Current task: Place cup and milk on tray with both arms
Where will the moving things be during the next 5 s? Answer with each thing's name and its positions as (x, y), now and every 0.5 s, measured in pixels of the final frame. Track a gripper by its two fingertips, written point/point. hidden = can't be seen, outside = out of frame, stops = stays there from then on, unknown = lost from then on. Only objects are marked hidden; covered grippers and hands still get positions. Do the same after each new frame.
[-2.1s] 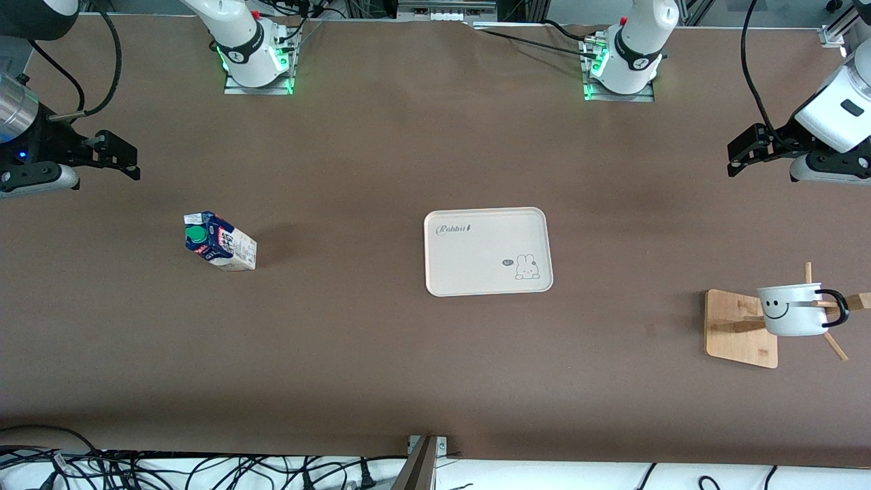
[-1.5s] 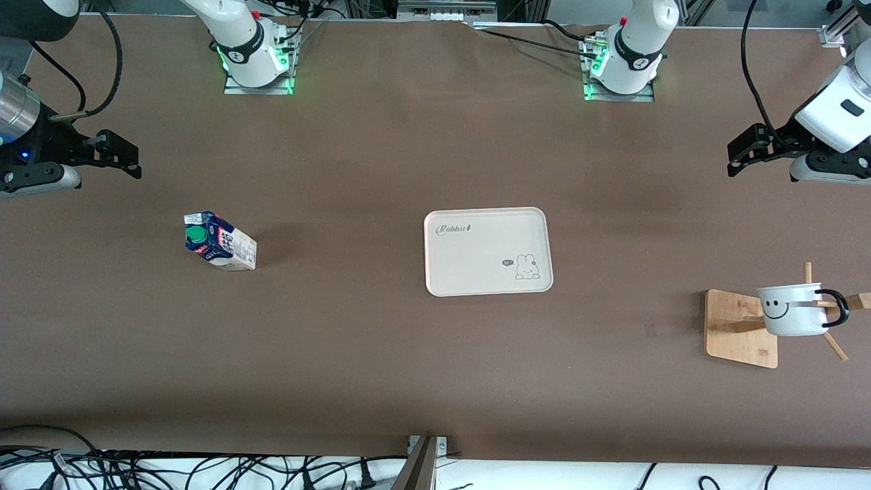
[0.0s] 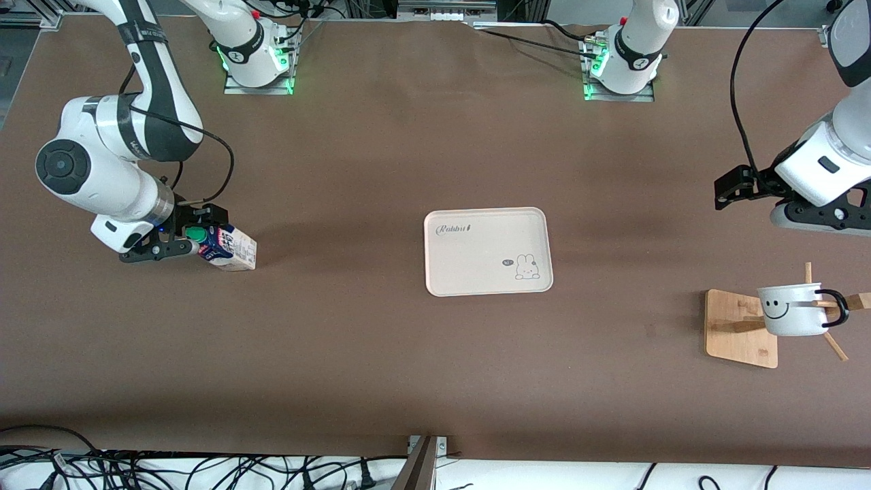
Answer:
blue and white milk carton: (222, 242) (222, 242) (227, 242) (273, 239) (385, 232) (438, 224) stops
white smiley mug: (796, 309) (796, 309) (796, 309) (796, 309) (796, 309) (796, 309) (796, 309) (797, 310) (795, 311) (767, 303) (723, 270)
robot's left gripper: (718, 205)/(774, 210) (721, 208)/(777, 212) (722, 231)/(776, 230) (758, 263)/(806, 256) (763, 277)/(787, 259) (763, 302)/(783, 282) (766, 304)/(776, 295) (770, 302)/(773, 300) (772, 305)/(775, 303) (739, 294)/(742, 293) (696, 241)/(700, 241)
robot's right gripper: (181, 232)/(221, 226) (187, 229)/(217, 225) (189, 231)/(210, 229) (233, 222)/(255, 220) (372, 214)/(394, 213) (429, 202)/(451, 201) (427, 210)/(449, 209) (420, 211)/(458, 209) (382, 218)/(426, 221) (245, 224)/(291, 231) (186, 180)/(234, 185)

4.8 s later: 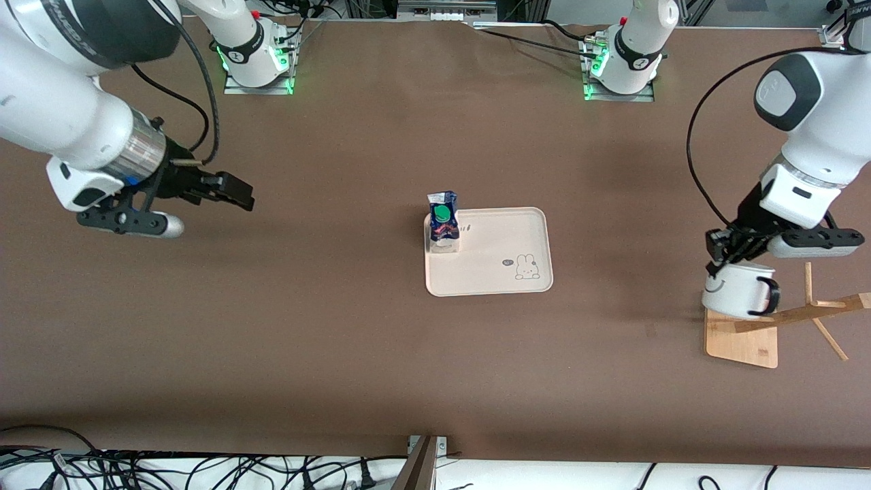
white smiley mug: (738, 290) (701, 242) (665, 194) (623, 183) (558, 218) (528, 226) stops
robot's left gripper: (710, 272)/(714, 272) (701, 197)/(705, 197) (674, 152)/(678, 152) (602, 169)/(606, 170) (542, 214)/(546, 214) (506, 224)/(509, 223) (502, 228)/(505, 226) (494, 231)/(515, 224) (508, 221)/(547, 214) (577, 217)/(621, 227) (616, 215)/(665, 228)
robot's right gripper: (203, 201)/(251, 206) (166, 162)/(215, 166) (117, 161)/(165, 162) (121, 178)/(171, 178) (126, 184)/(176, 183) (109, 190)/(160, 191) (102, 193)/(154, 195) stops

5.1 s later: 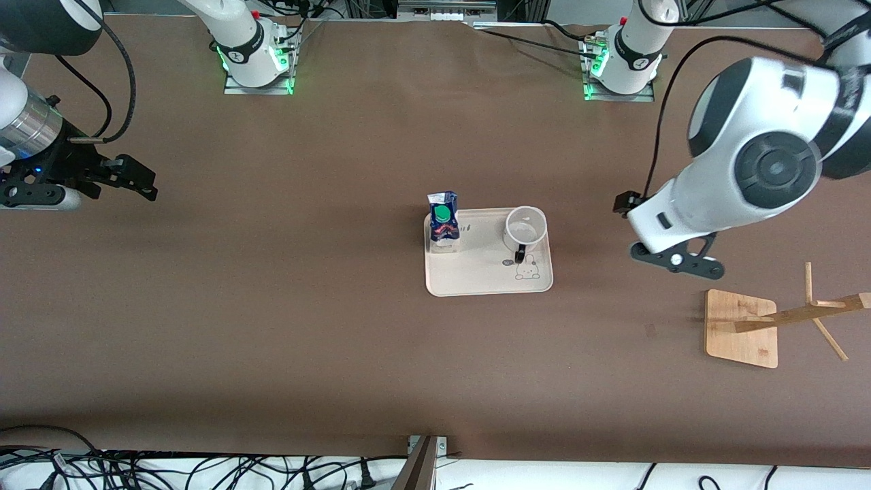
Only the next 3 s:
robot's left gripper: (627, 212)/(678, 225) (700, 206)/(760, 212) (724, 182)/(782, 184) (722, 177)/(779, 179) stops

